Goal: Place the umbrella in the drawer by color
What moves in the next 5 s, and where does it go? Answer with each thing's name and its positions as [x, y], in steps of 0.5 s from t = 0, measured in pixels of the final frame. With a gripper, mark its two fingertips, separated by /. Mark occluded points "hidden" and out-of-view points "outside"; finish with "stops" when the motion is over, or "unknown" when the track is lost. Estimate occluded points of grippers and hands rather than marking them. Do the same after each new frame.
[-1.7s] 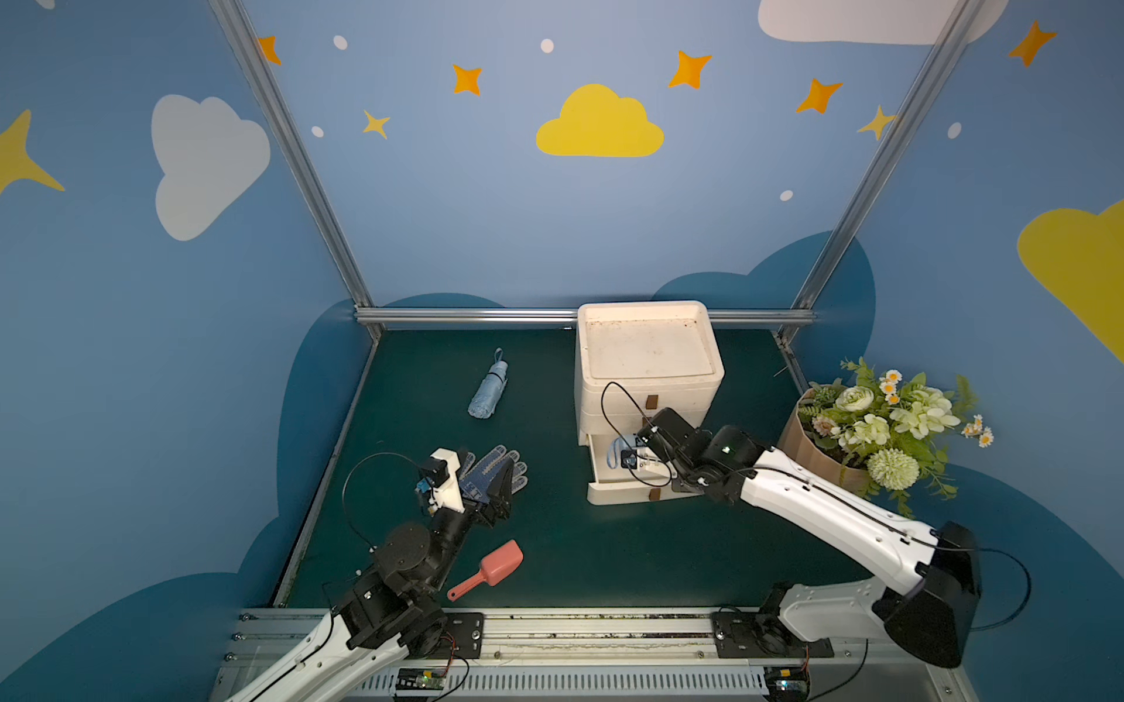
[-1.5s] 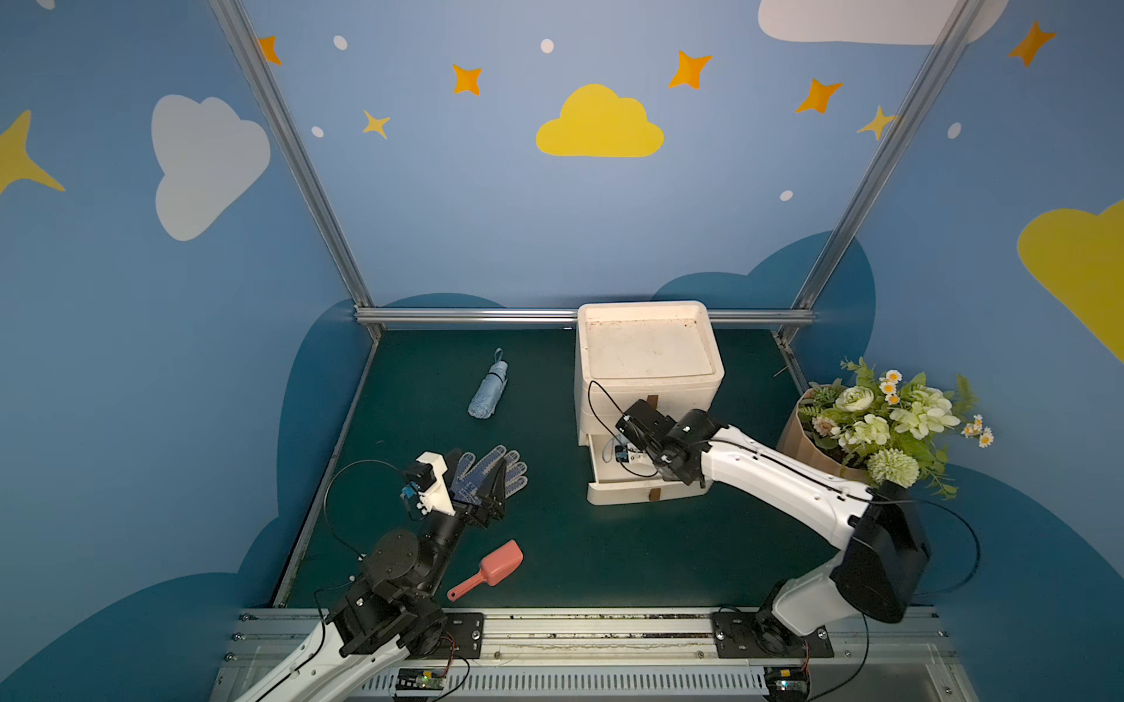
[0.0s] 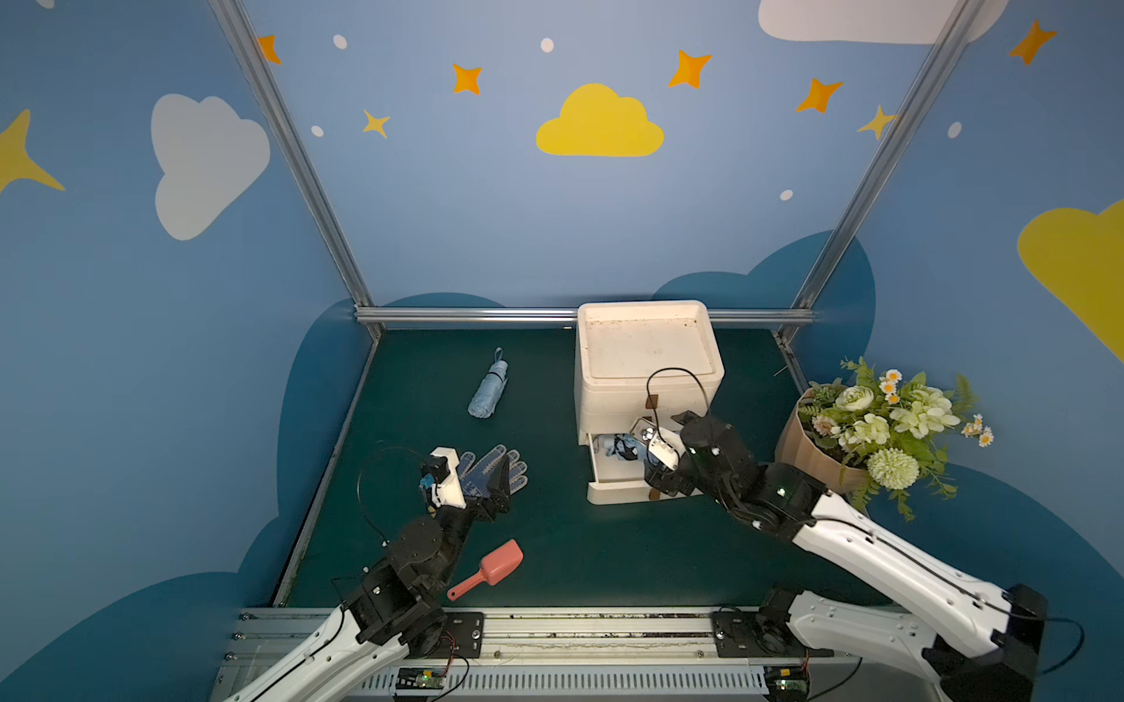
light blue folded umbrella: [488, 390] [488, 390] [488, 390] [488, 390] [488, 390] [489, 395] [514, 372] [562, 367] [608, 404] [647, 440] [668, 453]
left gripper: [467, 455]/[508, 455] [480, 441]/[518, 440] [483, 401]/[518, 402] [479, 377]/[511, 379] [480, 375]/[511, 377] [482, 380]/[509, 383] [503, 370]/[523, 376] [548, 367]/[562, 378] [594, 396]/[603, 408] [631, 427]/[637, 439] [653, 438]/[658, 451]
right gripper: [645, 470]/[666, 448] [670, 460]/[703, 452] [685, 462]/[721, 462] [683, 467]/[720, 469] [680, 469]/[717, 470] [678, 470]/[715, 470] [676, 470]/[715, 470] [673, 470]/[711, 469] [657, 480]/[691, 465] [645, 488]/[675, 465] [649, 482]/[676, 465]

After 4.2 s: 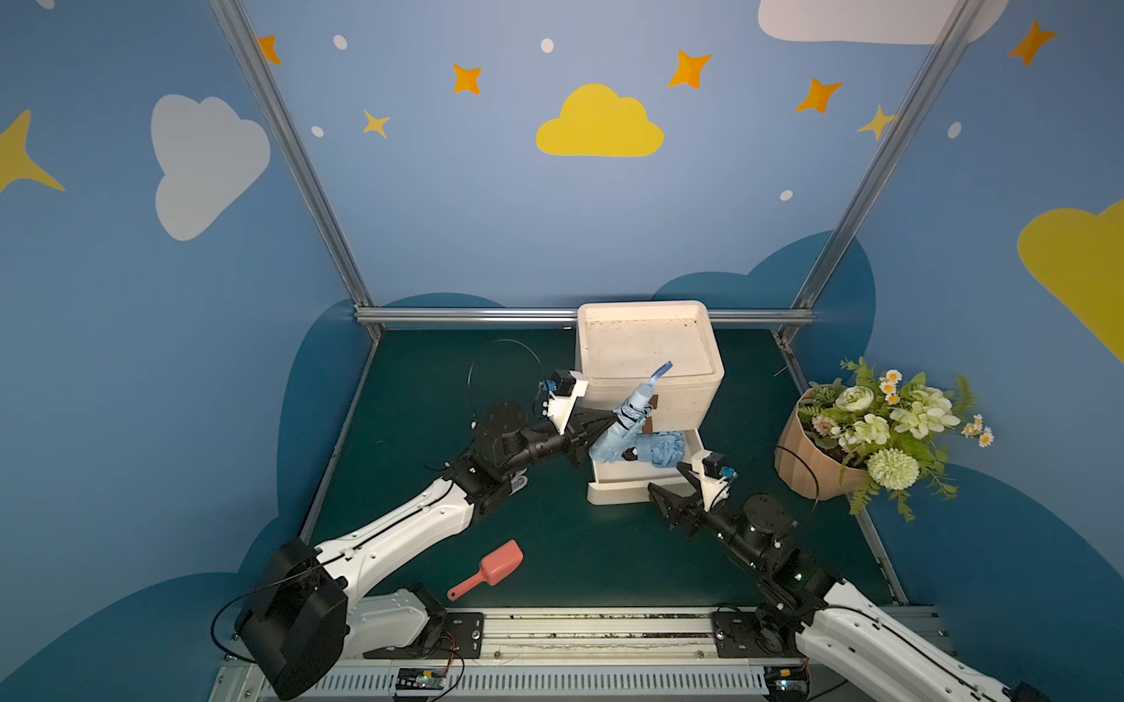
light blue folded umbrella: [625, 423] [662, 451] [673, 455] [674, 453] [687, 443] [678, 431] [669, 439] [653, 458] [645, 465] stops
left gripper: [611, 412]/[618, 423] [645, 437]/[650, 449] [659, 439]/[664, 453] [636, 430]/[660, 463] [554, 446]/[586, 462] [506, 456]/[542, 462] [495, 458]/[532, 461] [488, 458]/[525, 460] stops
right gripper: [648, 486]/[680, 463] [643, 490]/[673, 467] [653, 477]/[678, 463] [657, 476]/[676, 463] [683, 464]/[699, 453] [685, 456]/[697, 445] [673, 460]/[683, 448] [657, 470]/[664, 455] [639, 476]/[645, 460] [636, 477]/[641, 458] [641, 477]/[653, 454]

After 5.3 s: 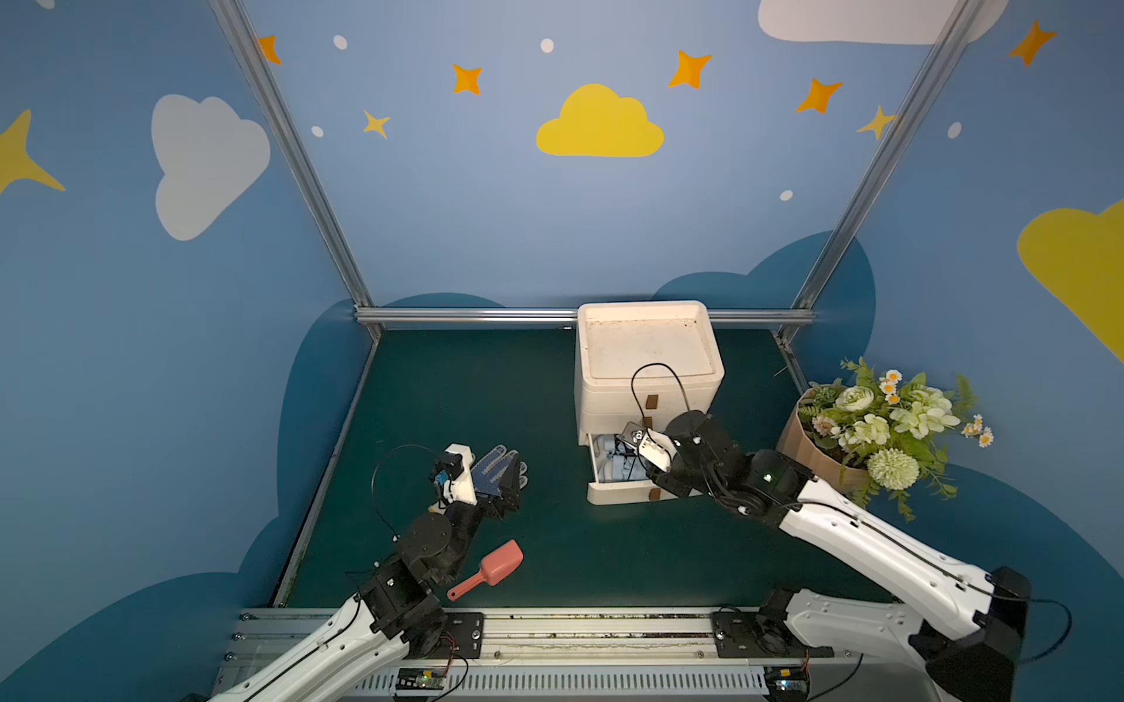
white drawer with brown tab: [648, 469] [648, 469] [648, 469] [648, 469] [648, 469] [650, 469] [646, 462] [645, 451] stops
left gripper: [481, 458]/[520, 458] [492, 449]/[529, 446] [532, 393]/[563, 392] [572, 337]/[598, 339] [616, 319]/[645, 325] [615, 319]/[643, 325] [611, 319]/[639, 323] [606, 321]/[632, 324] [600, 322]/[626, 326] [595, 325]/[618, 328] [589, 330]/[610, 334]
right gripper: [645, 477]/[664, 456] [641, 491]/[669, 477] [655, 496]/[680, 484] [668, 502]/[691, 491] [669, 502]/[690, 493] [673, 502]/[685, 497] [650, 486]/[662, 483] [647, 469]/[659, 465] [644, 451]/[657, 448] [646, 442]/[659, 438] [655, 446]/[670, 439]

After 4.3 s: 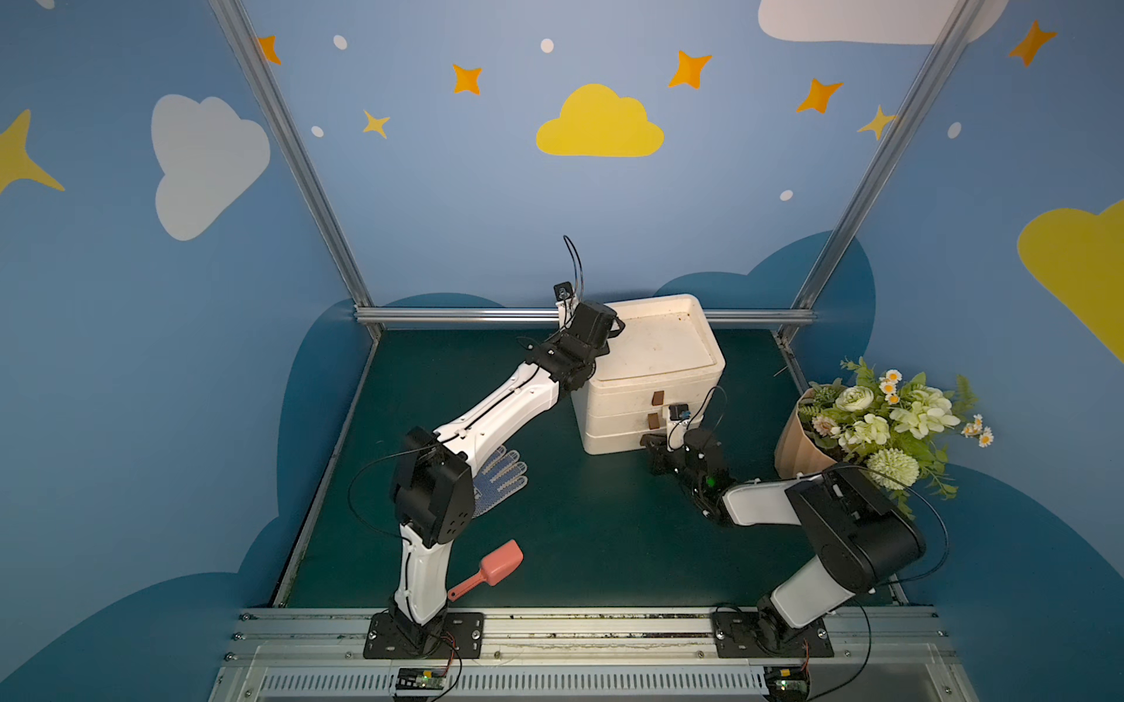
white drawer with brown tab: [643, 435] [641, 442] [640, 448] [633, 460] [621, 472] [610, 478] [602, 483] stops
white three-drawer cabinet: [645, 372] [645, 379] [646, 387] [640, 398] [627, 409] [615, 415] [605, 420] stops
left gripper: [597, 323]/[622, 326] [591, 328]/[614, 332] [585, 333]/[606, 337] [573, 344]/[594, 348] [558, 360]/[578, 365] [541, 376]/[562, 381] [516, 397]/[545, 396] [486, 429]/[523, 423] [453, 456]/[492, 444] [421, 468]/[454, 452] [388, 476]/[414, 456]
right gripper: [643, 441]/[655, 437] [652, 444]/[666, 438] [660, 448]/[677, 440] [684, 456]/[706, 448] [706, 462]/[734, 457] [711, 465]/[744, 465] [715, 462]/[747, 464] [714, 456]/[746, 458] [708, 437]/[740, 441] [705, 425]/[737, 430] [703, 426]/[736, 430]

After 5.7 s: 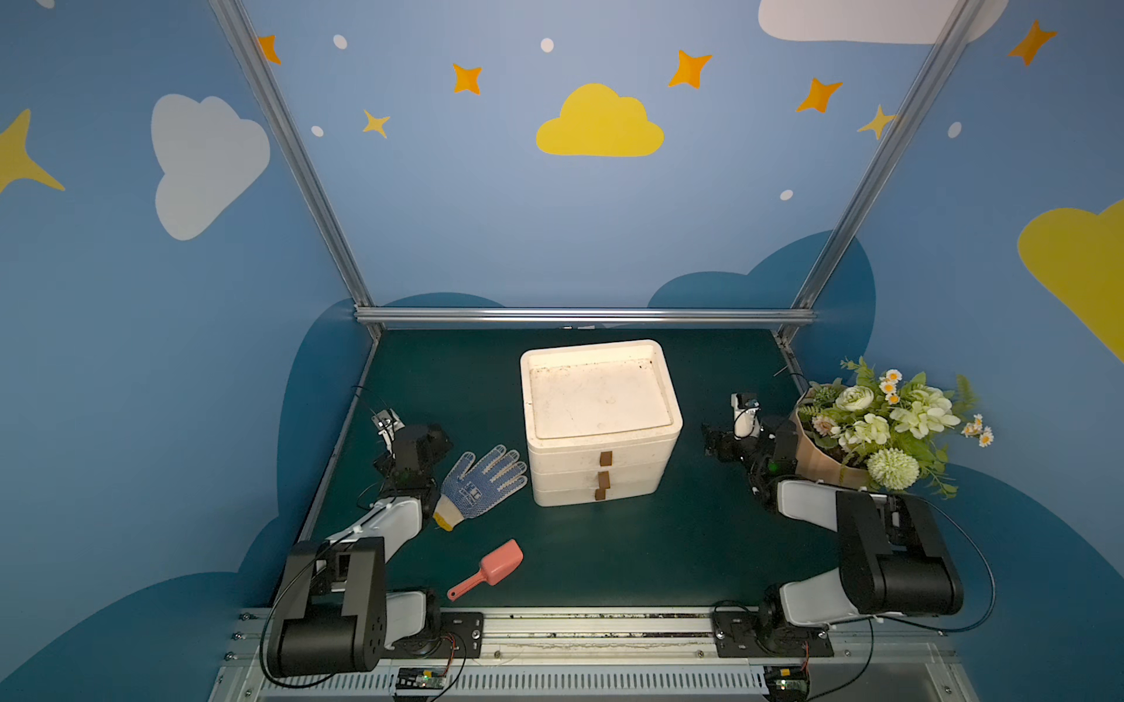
left gripper: [406, 437]/[437, 425] [434, 444]/[476, 442] [439, 436]/[476, 436] stops

